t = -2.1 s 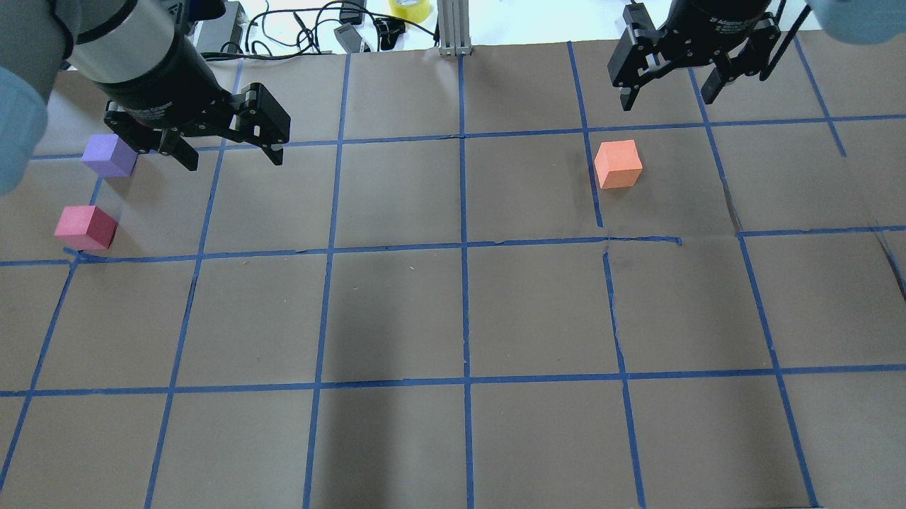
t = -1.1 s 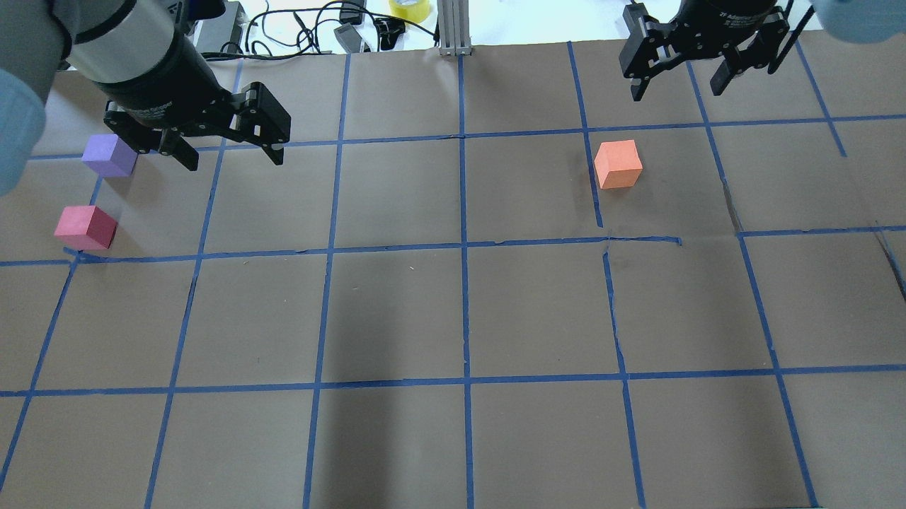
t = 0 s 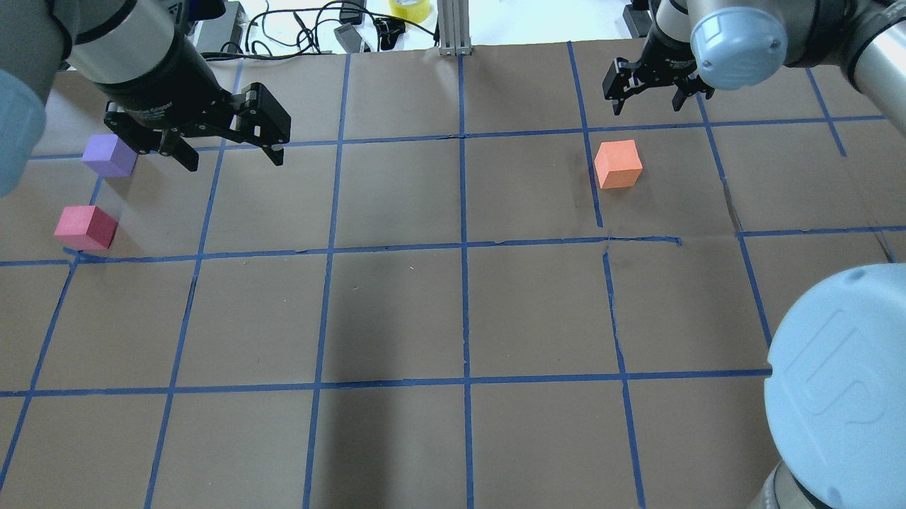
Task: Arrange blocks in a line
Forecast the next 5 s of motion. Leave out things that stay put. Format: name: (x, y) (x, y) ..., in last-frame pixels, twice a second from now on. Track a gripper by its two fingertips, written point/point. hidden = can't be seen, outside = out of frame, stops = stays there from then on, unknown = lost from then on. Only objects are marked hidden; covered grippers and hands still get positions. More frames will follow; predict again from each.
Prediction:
orange block: (617, 164) (617, 164) (617, 164) (618, 163) (618, 161) (562, 141) (492, 161) (461, 180) (449, 194) stops
robot's right gripper: (621, 109)/(676, 105) (619, 119)/(671, 115) (609, 133)/(660, 129) (602, 154)/(649, 151) (605, 157)/(641, 155) (558, 134)/(586, 133) (473, 155)/(501, 155) (440, 176)/(468, 176) (438, 189)/(465, 188) (435, 193)/(463, 192) (430, 180)/(475, 178)

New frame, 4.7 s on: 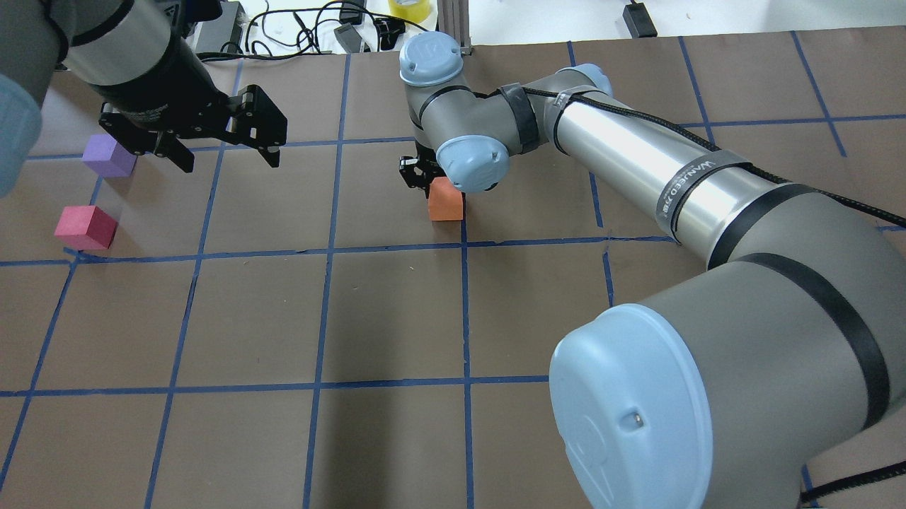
orange block: (446, 198) (446, 198) (446, 198) (446, 198) (446, 198) (446, 198) (446, 198) (446, 198) (446, 197) (448, 192) (411, 182)
robot's left gripper: (197, 166)/(275, 160) (197, 167)/(275, 161) (201, 166)/(277, 161) (249, 162)/(313, 157) (337, 163)/(392, 158) (398, 176)/(449, 169) (419, 191)/(466, 184) (428, 198)/(474, 192) (430, 196)/(474, 191) (438, 194)/(463, 191) (412, 180)/(439, 176)
robot's right gripper: (435, 192)/(465, 191) (436, 165)/(485, 162) (515, 122)/(572, 118) (590, 110)/(659, 102) (606, 133)/(677, 126) (611, 135)/(683, 128) (611, 137)/(683, 129) (610, 132)/(682, 125) stops

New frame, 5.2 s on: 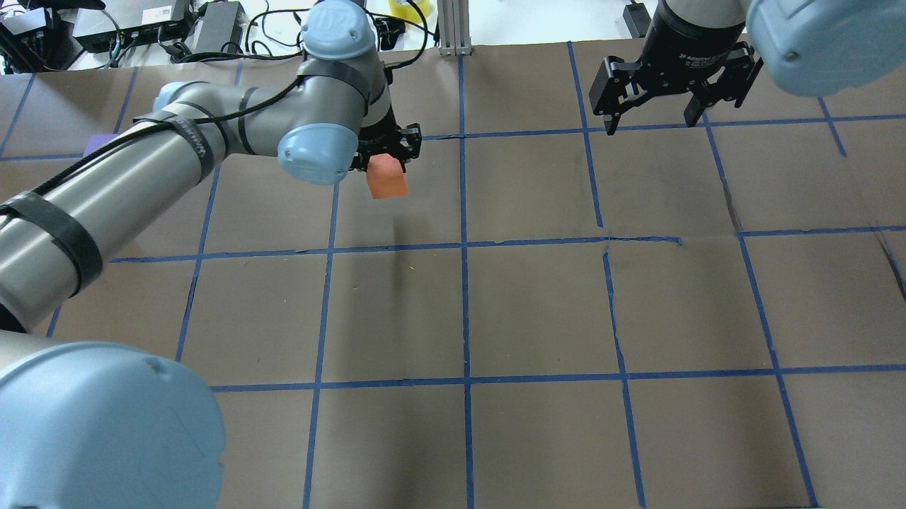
orange block: (385, 175) (272, 172) (160, 170) (85, 167) (69, 164) (74, 167) (79, 171) (85, 175) (92, 180) (97, 184) (98, 185)
robot's left gripper: (373, 173)/(400, 168) (251, 165)/(280, 160) (128, 175)/(158, 173) (76, 166)/(107, 166) (58, 163)/(87, 161) (66, 166)/(93, 164) (71, 170)/(97, 169) (76, 172)/(102, 171) (85, 178)/(110, 178) stops

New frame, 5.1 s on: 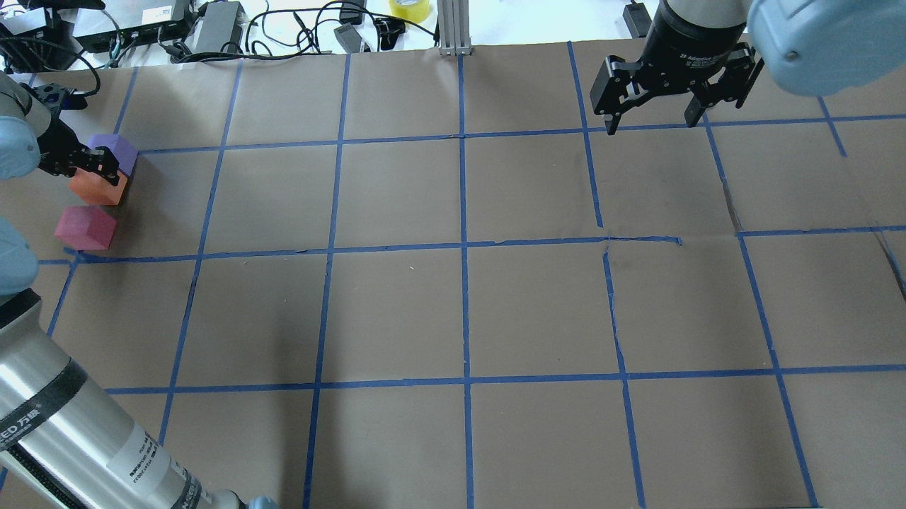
robot's left gripper: (91, 182)/(115, 182) (91, 186)/(115, 185) (75, 189)/(116, 188) (75, 189)/(120, 188) (88, 189)/(131, 187) (74, 179)/(119, 178) (37, 163)/(87, 162) (30, 175)/(85, 171) (78, 164)/(142, 156) (186, 127)/(259, 112) (238, 123)/(316, 110)
robot's right gripper: (614, 128)/(687, 121) (614, 127)/(687, 121) (614, 127)/(688, 121) (615, 127)/(688, 120) (615, 126)/(688, 120) (615, 126)/(688, 119) (616, 126)/(689, 119) (616, 126)/(689, 119) (620, 122)/(693, 115) (623, 114)/(698, 107) (627, 105)/(702, 98)

